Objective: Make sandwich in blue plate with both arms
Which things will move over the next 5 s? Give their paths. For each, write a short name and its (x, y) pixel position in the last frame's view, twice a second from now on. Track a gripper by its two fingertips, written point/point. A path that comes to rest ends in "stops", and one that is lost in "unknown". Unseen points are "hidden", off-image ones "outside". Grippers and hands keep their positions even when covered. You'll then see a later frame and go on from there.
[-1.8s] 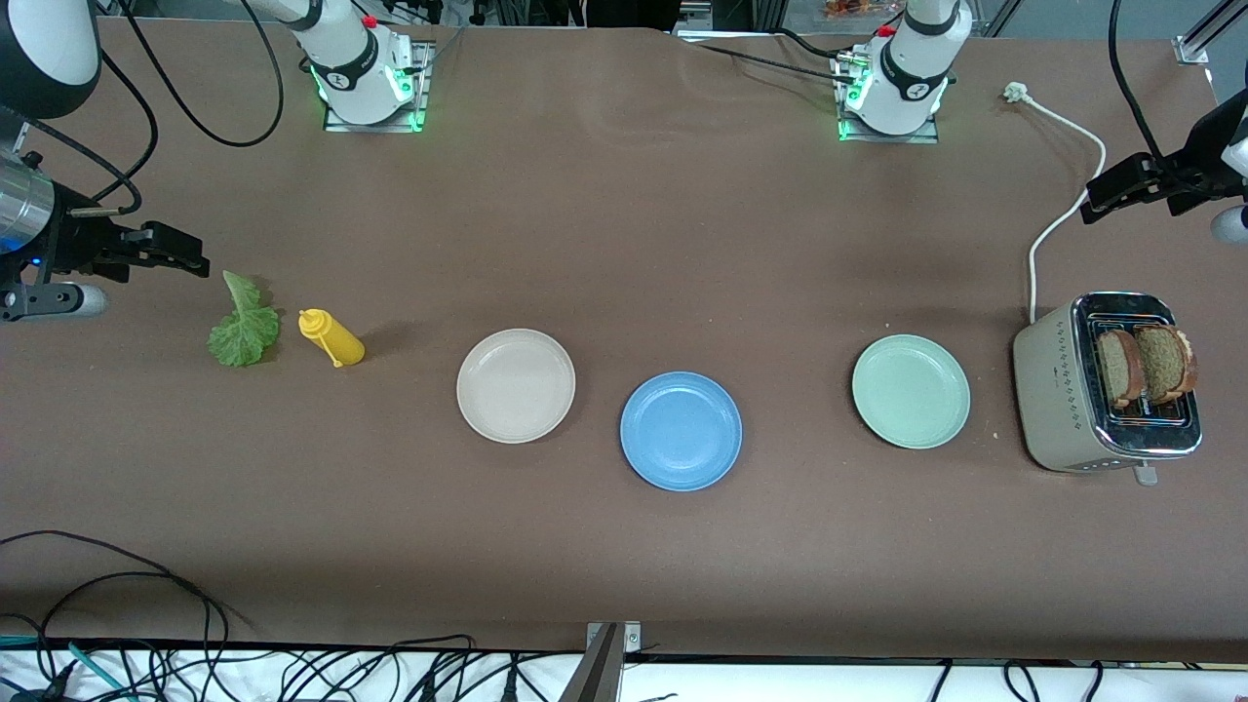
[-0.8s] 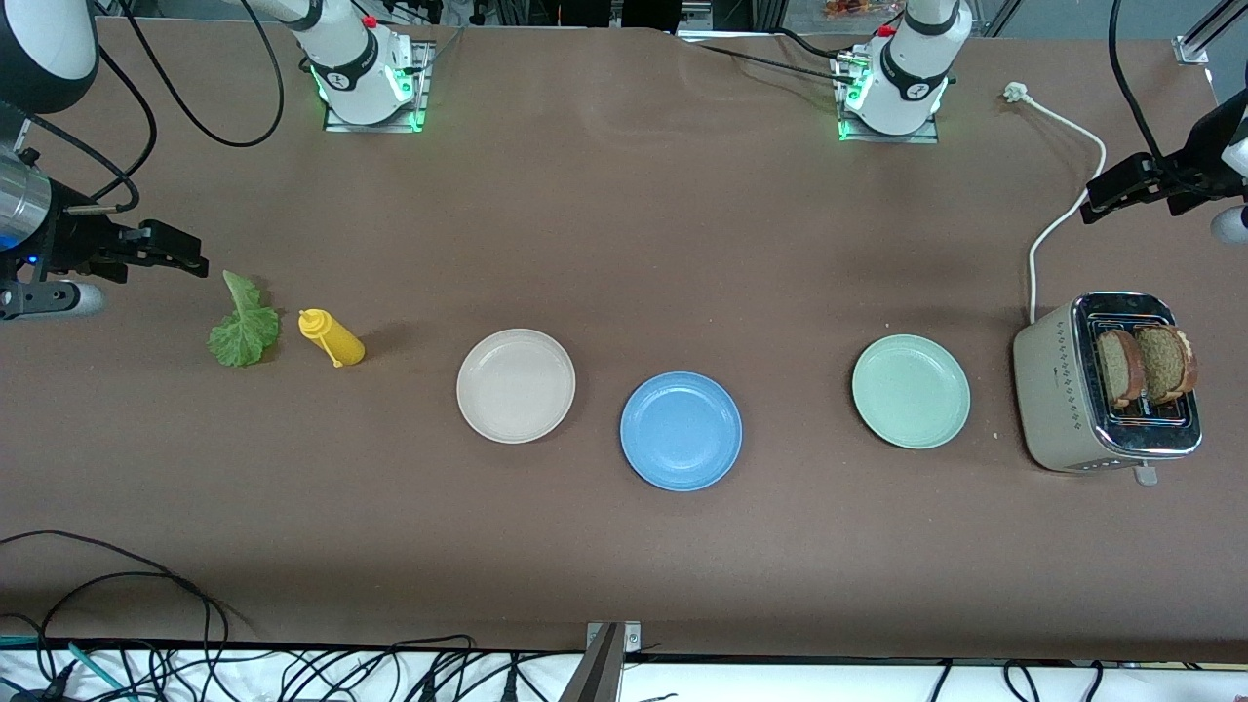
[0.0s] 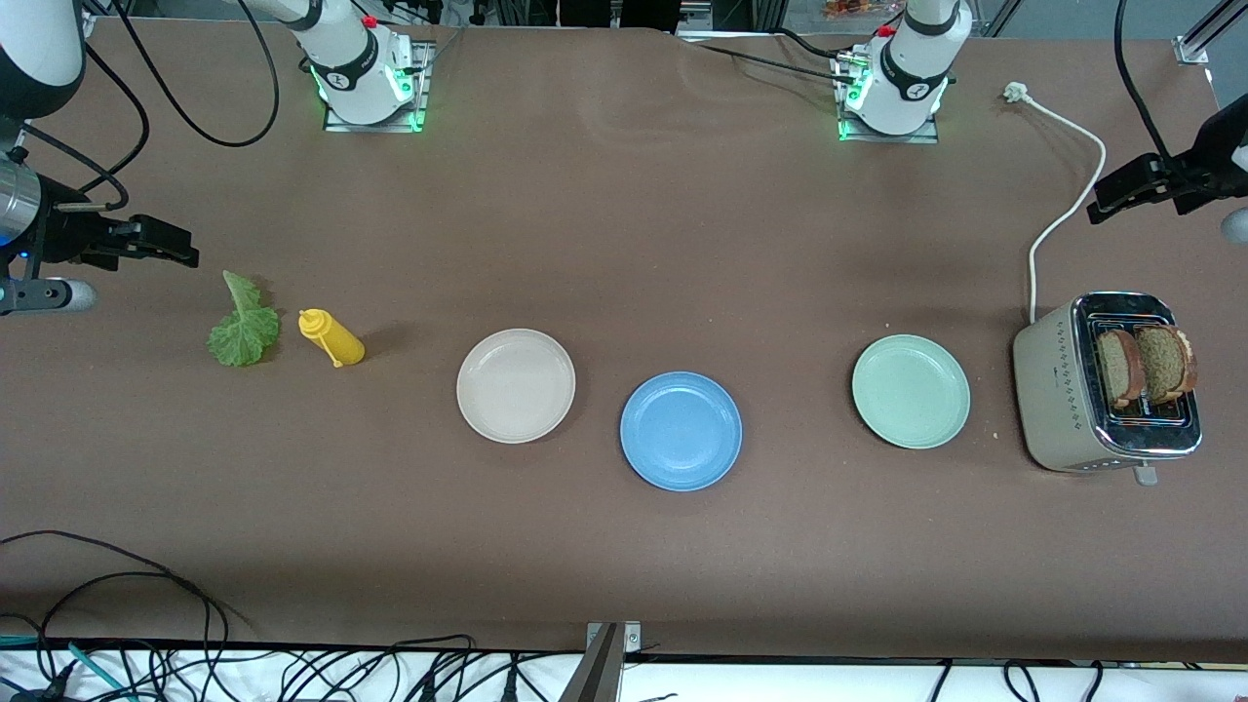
robot's left gripper: (1094, 215)/(1175, 206) (1116, 225)/(1194, 212) (1129, 237)/(1203, 222) (1130, 242)/(1203, 225) (1130, 242)/(1203, 226) (1130, 242)/(1203, 226) (1130, 242)/(1203, 226) (1123, 250)/(1194, 234) (1117, 276)/(1185, 260) (1116, 317)/(1181, 301) (1105, 344)/(1168, 334)

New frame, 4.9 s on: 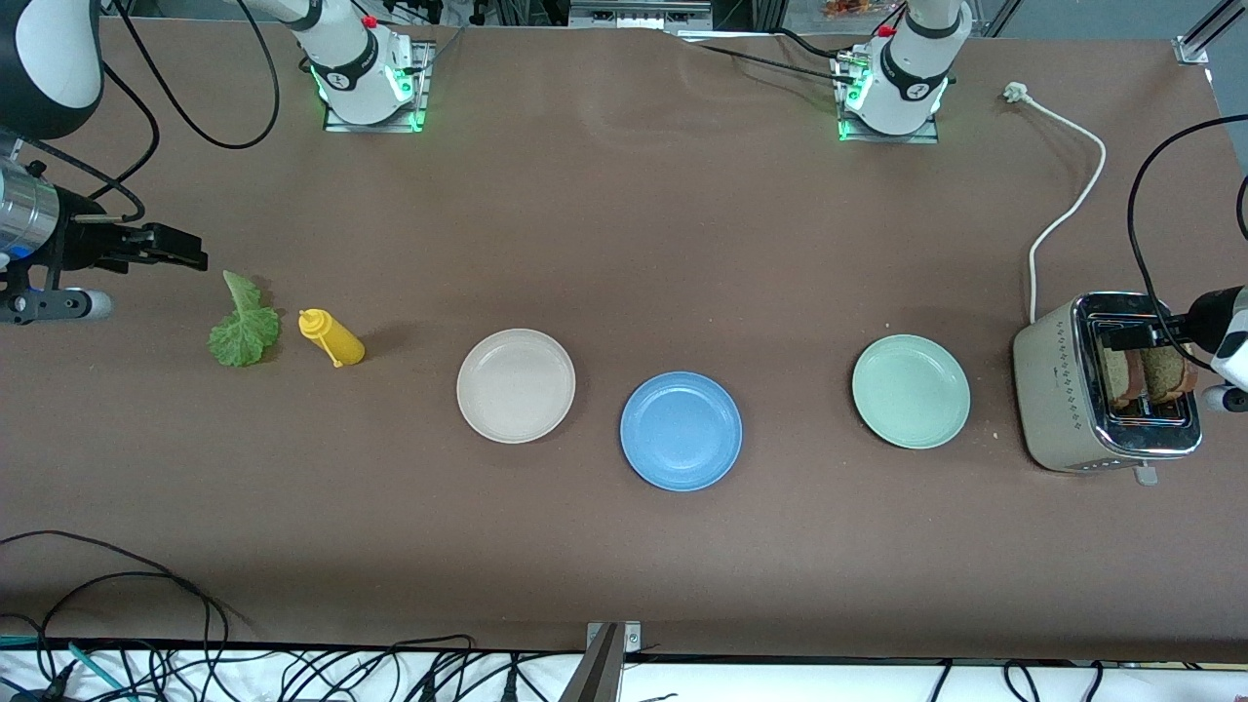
bread slice: (1117, 372) (1117, 372) (1117, 372) (1131, 358) (1147, 343) (1100, 343) (990, 360) (879, 376) (763, 391) (707, 407) (678, 419)
robot's left gripper: (1106, 339)/(1170, 327) (1098, 355)/(1159, 346) (1096, 355)/(1138, 349) (1121, 353)/(1129, 352) (1166, 325)/(1172, 324) (1167, 302)/(1174, 302) (1052, 311)/(1057, 311) (903, 348)/(907, 348) (782, 369)/(785, 369) (710, 395)/(713, 394) (694, 396)/(698, 395)
robot's right gripper: (128, 266)/(201, 263) (129, 266)/(202, 263) (129, 266)/(202, 264) (130, 266)/(202, 264) (129, 268)/(202, 266) (129, 268)/(202, 266) (129, 268)/(202, 266) (129, 269)/(202, 267) (140, 269)/(211, 267) (161, 278)/(226, 278) (167, 283)/(227, 283)

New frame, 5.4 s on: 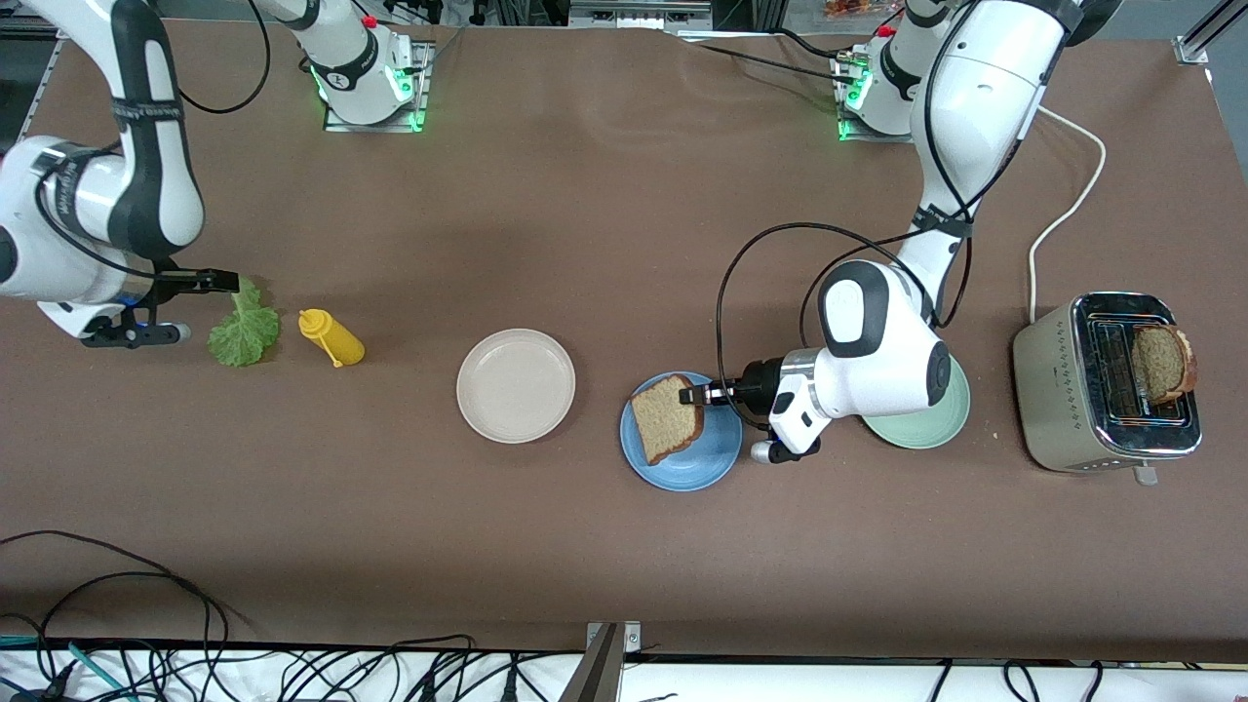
green lettuce leaf: (244, 326) (244, 326) (244, 326) (244, 328) (247, 332) (243, 336) (235, 341) (299, 343) (363, 344) (438, 347) (569, 361)
robot's left gripper: (681, 395)/(684, 395) (676, 397)/(679, 397) (687, 404)/(691, 405) (695, 409)/(702, 410) (732, 433)/(762, 435) (768, 442)/(803, 443) (843, 413)/(887, 425) (946, 383)/(1000, 404) (1024, 338)/(1086, 363) (1090, 279)/(1161, 294) (1110, 221)/(1194, 225)
robot's right gripper: (176, 288)/(233, 286) (195, 301)/(247, 297) (217, 313)/(265, 306) (237, 318)/(266, 314) (254, 318)/(260, 317) (245, 322)/(250, 321) (228, 325)/(233, 323) (232, 303)/(238, 300) (291, 309)/(298, 304) (415, 325)/(422, 319) (576, 350)/(581, 344)

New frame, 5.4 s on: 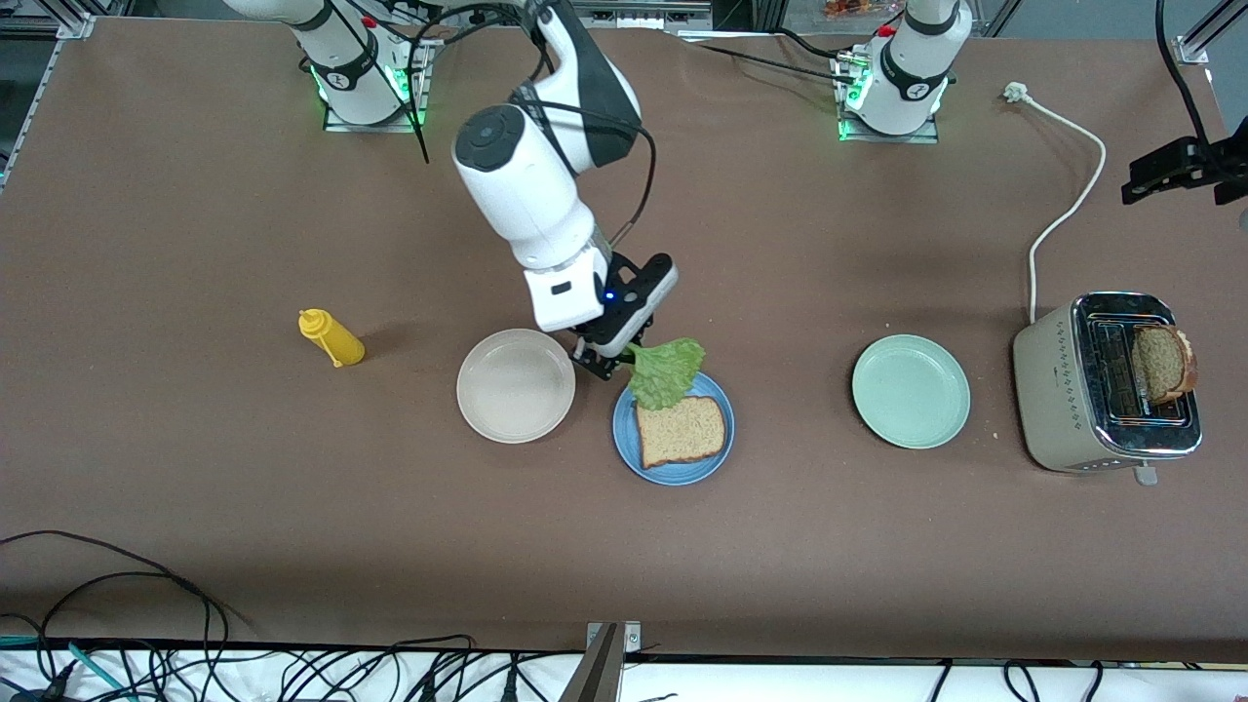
green lettuce leaf: (663, 371) (673, 390) (684, 409) (693, 420) (695, 417) (686, 424) (675, 432) stops
robot's left gripper: (1128, 195)/(1214, 195) (1134, 190)/(1221, 183) (1146, 191)/(1234, 180) (1143, 195)/(1230, 183) stops
robot's right gripper: (637, 366)/(641, 360) (677, 381)/(681, 376) (664, 411)/(668, 406) (667, 426)/(670, 422) (676, 415)/(680, 410) (672, 421)/(681, 410) (663, 430)/(693, 394) (666, 424)/(699, 384) (584, 404)/(629, 357) (477, 372)/(527, 323) (362, 374)/(417, 332)

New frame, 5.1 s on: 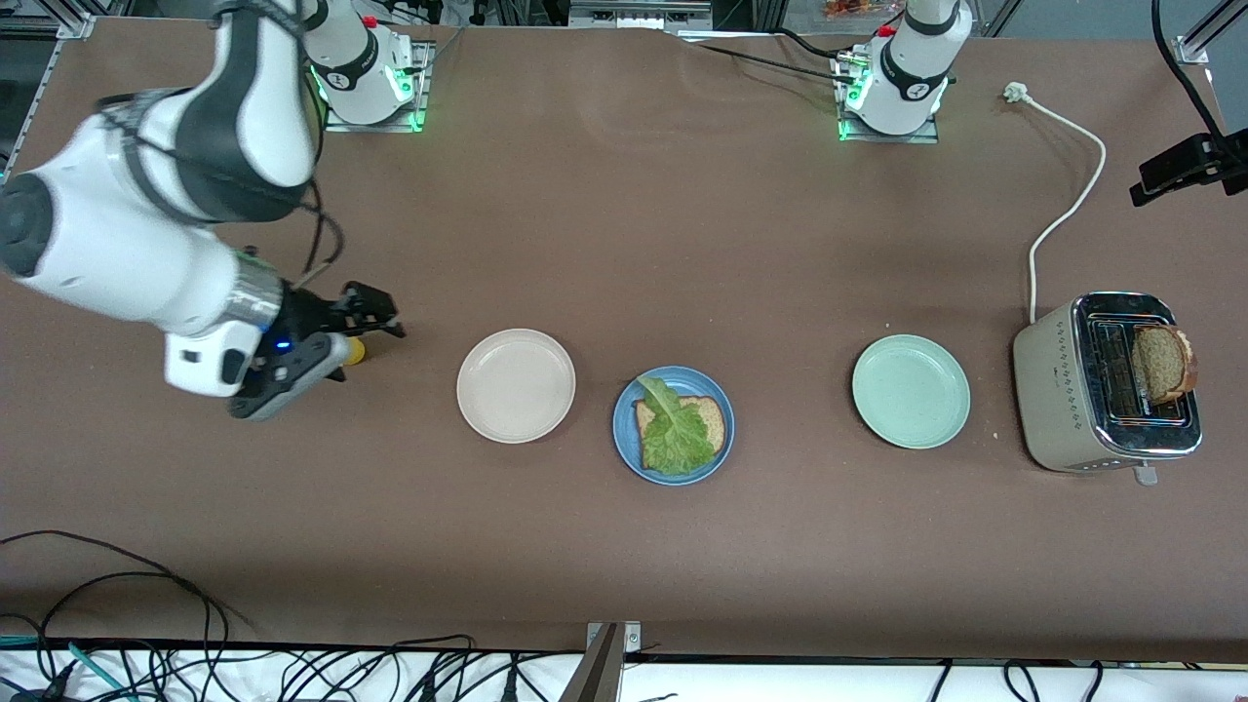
robot's right gripper: (342, 373)/(397, 333) (261, 381)/(304, 337) (247, 380)/(288, 333) (235, 371)/(275, 323) (237, 368)/(277, 324) (243, 350)/(279, 306) (263, 340)/(289, 292) (260, 340)/(283, 290) (289, 347)/(307, 298) (306, 349)/(321, 300) (316, 356)/(329, 308)

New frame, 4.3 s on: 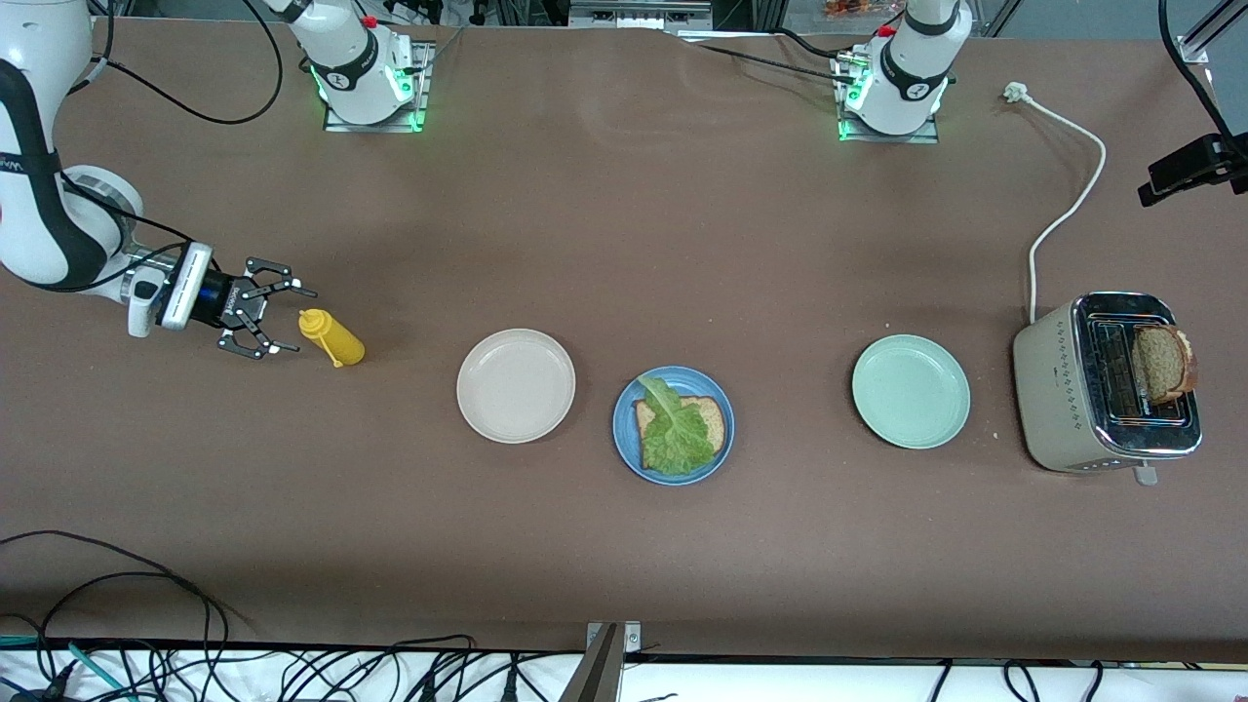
yellow mustard bottle: (331, 337) (331, 337) (331, 337) (331, 341) (324, 353) (317, 376) (360, 382) (403, 389) (446, 380) (490, 357) (532, 341)
robot's right gripper: (301, 347)/(317, 298) (315, 356)/(329, 307) (318, 359)/(333, 312) (328, 359)/(342, 318) (336, 355)/(339, 345) (312, 386)/(314, 378) (317, 392)/(319, 386) (375, 407)/(378, 400) (456, 391)/(459, 386) (503, 370)/(505, 365) (543, 358)/(545, 353)

